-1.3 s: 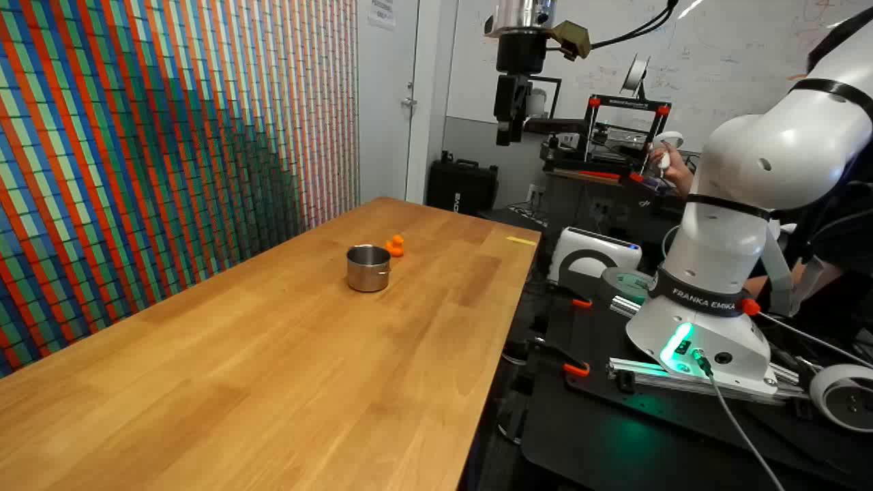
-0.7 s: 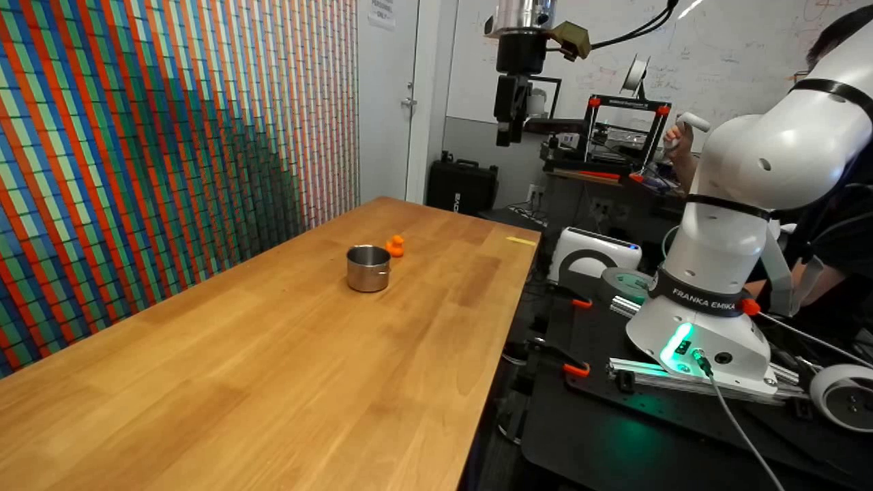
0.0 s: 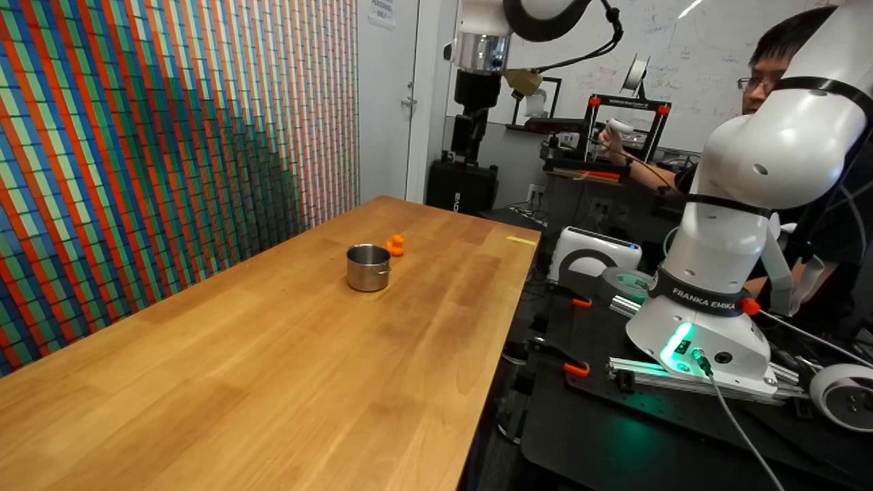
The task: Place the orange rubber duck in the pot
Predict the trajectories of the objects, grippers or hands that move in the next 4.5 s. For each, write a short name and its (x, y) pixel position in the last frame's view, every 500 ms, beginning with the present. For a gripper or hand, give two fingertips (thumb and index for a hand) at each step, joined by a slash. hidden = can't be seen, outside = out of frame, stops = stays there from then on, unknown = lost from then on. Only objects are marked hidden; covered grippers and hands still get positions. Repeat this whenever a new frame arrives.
orange rubber duck: (396, 247) (396, 247) (396, 247) (396, 247) (396, 247) (391, 245) (383, 218) (374, 233) (362, 250) (358, 262)
operator's hand: (610, 128)/(600, 136) (585, 142)/(574, 147) (561, 149)/(551, 154) (558, 168)/(548, 172) (565, 155)/(554, 159) (586, 138)/(573, 144) (596, 127)/(581, 135) (575, 137)/(563, 146) (567, 138)/(556, 145) (589, 117)/(578, 125)
gripper: (471, 160)/(460, 174) (447, 195)/(433, 209) (426, 221)/(409, 236) (411, 237)/(394, 252) (401, 250)/(390, 260) (395, 251)/(387, 258) (386, 225)/(378, 231) (379, 229)/(371, 235) (363, 262)/(356, 269) (362, 243)/(349, 254)

